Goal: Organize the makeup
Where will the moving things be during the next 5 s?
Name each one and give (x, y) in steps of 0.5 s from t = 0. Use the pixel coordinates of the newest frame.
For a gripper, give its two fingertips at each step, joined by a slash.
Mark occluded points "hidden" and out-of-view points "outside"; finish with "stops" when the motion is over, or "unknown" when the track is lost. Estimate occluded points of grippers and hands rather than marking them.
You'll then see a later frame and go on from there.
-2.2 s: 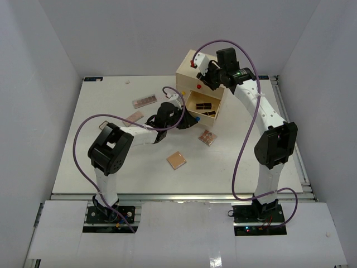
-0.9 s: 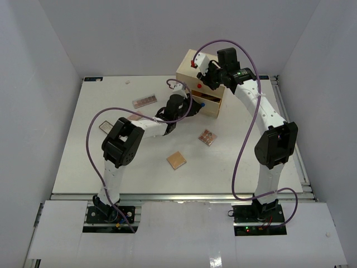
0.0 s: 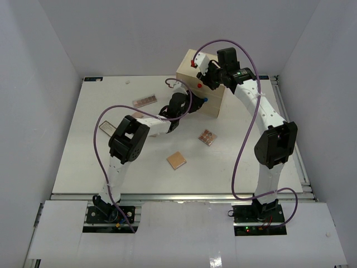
wide drawer with red knob: (201, 102) (201, 102) (201, 102) (201, 102) (201, 102) (201, 102) (200, 103) (196, 108) (193, 113) stops
robot's left gripper: (200, 101)/(203, 100) (193, 109)/(199, 108) (190, 106)/(196, 105) (193, 108)/(198, 107) (195, 107)/(199, 106) (196, 109)/(200, 107) (196, 109)/(199, 108) (191, 117)/(193, 116) (187, 124)/(191, 123) (184, 116)/(192, 115) (170, 116)/(180, 117)
robot's right gripper: (203, 84)/(206, 79) (203, 84)/(206, 79) (202, 84)/(206, 79) (202, 84)/(206, 79) (202, 84)/(206, 79) (202, 84)/(205, 79) (202, 84)/(205, 79) (201, 83)/(204, 78) (199, 87)/(205, 77) (205, 97)/(215, 83) (212, 138)/(217, 119)

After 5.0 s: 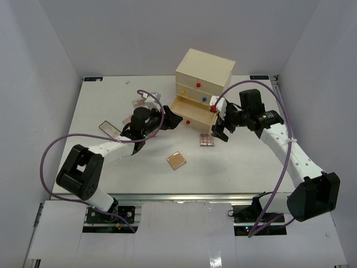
square palette with round brown pans: (207, 140) (207, 140) (207, 140) (207, 140) (207, 140) (207, 140) (207, 140) (206, 138) (203, 135) (202, 126) (202, 114)
robot's left gripper: (172, 116)/(182, 117) (149, 111)/(163, 114) (142, 118)/(158, 122) stops
robot's right gripper: (211, 134)/(217, 116) (215, 154)/(218, 138) (206, 145)/(219, 136) (203, 146)/(219, 142) (199, 141)/(215, 139) (199, 140)/(215, 138) (202, 141)/(215, 138) (202, 144)/(214, 139) (199, 148)/(210, 140) (196, 112)/(210, 106) (197, 110)/(213, 106)

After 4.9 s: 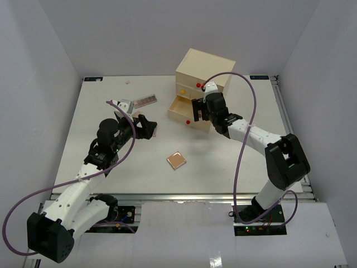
square tan compact: (176, 160) (176, 160) (176, 160) (176, 160) (176, 160) (176, 160) (176, 160) hidden (199, 112) (201, 115) (201, 116)
robot's left gripper: (140, 119)/(156, 122) (146, 121)/(161, 126) (166, 150)/(180, 153) (168, 155)/(181, 165) (171, 154)/(183, 166) (171, 156)/(182, 166) (172, 148)/(183, 156) (188, 101)/(200, 106) (193, 108)/(204, 112) (192, 106)/(205, 112) (174, 107)/(188, 112)
robot's right gripper: (196, 111)/(213, 107) (192, 114)/(206, 106) (204, 130)/(209, 118) (208, 131)/(213, 118) (209, 131)/(213, 118) (210, 131)/(215, 118) (212, 129)/(218, 116) (215, 126)/(222, 113) (216, 125)/(223, 112) (216, 125)/(223, 113) (202, 132)/(208, 120)

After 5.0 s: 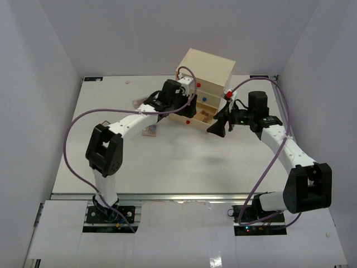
square multicolored eyeshadow palette: (150, 130) (150, 130) (150, 130) (150, 130) (150, 130) (152, 129) (169, 121) (190, 120) (192, 116) hidden (203, 116)
robot's left gripper: (181, 107)/(195, 112) (127, 110)/(146, 110) (103, 119)/(123, 115) (101, 119)/(121, 114) (100, 121)/(121, 117) (100, 124)/(120, 120) (103, 124)/(123, 121) (105, 124)/(125, 121) (106, 124)/(126, 121) (113, 126)/(132, 124) (115, 136)/(131, 130)
robot's right gripper: (206, 130)/(213, 118) (172, 137)/(178, 124) (149, 134)/(154, 121) (147, 133)/(153, 120) (147, 136)/(153, 123) (149, 137)/(154, 126) (161, 126)/(167, 113) (193, 122)/(201, 110) (195, 114)/(203, 102) (195, 115)/(204, 100) (198, 119)/(207, 106)

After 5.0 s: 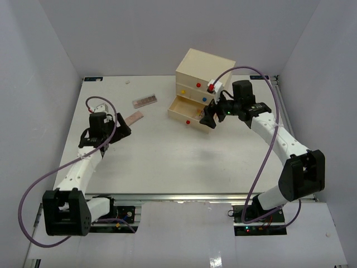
dark-rimmed rectangular palette: hidden (111, 131) (111, 131) (111, 131) (110, 132) (153, 118) (190, 103) (190, 106) (185, 112) stops
robot's left gripper: (115, 136)/(130, 130) (106, 136)/(119, 125) (104, 138)/(115, 128) (103, 135)/(113, 127) (106, 134)/(114, 128) (155, 118)/(162, 111) (187, 106)/(193, 96) (188, 109)/(193, 99) (186, 112)/(194, 97) (161, 99)/(177, 102) (130, 109)/(143, 119)
robot's right gripper: (199, 122)/(207, 109) (198, 132)/(203, 120) (199, 132)/(204, 120) (200, 131)/(205, 119) (201, 131)/(205, 119) (206, 127)/(212, 115) (213, 122)/(220, 111) (213, 122)/(220, 110) (213, 122)/(220, 111) (213, 125)/(219, 113) (212, 126)/(218, 114)

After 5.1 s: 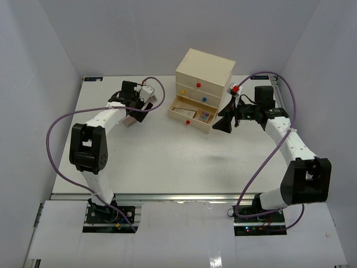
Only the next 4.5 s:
pink rectangular palette: (133, 118) (133, 119) (134, 119) (134, 120) (151, 118) (183, 114) (190, 107) (194, 106) stops
robot's left gripper: (128, 107)/(141, 117) (128, 112)/(140, 121) (131, 115)/(140, 120) (133, 116)/(140, 119) (149, 116)/(154, 112) (181, 114)/(183, 106) (189, 105)/(190, 97) (189, 107)/(191, 93) (188, 105)/(191, 91) (146, 98)/(157, 94)
robot's right gripper: (212, 126)/(218, 114) (212, 126)/(218, 115) (212, 126)/(218, 115) (212, 126)/(218, 115) (212, 127)/(218, 115) (213, 126)/(218, 114) (213, 126)/(219, 114) (213, 126)/(219, 114) (213, 126)/(219, 114) (199, 144)/(198, 126)

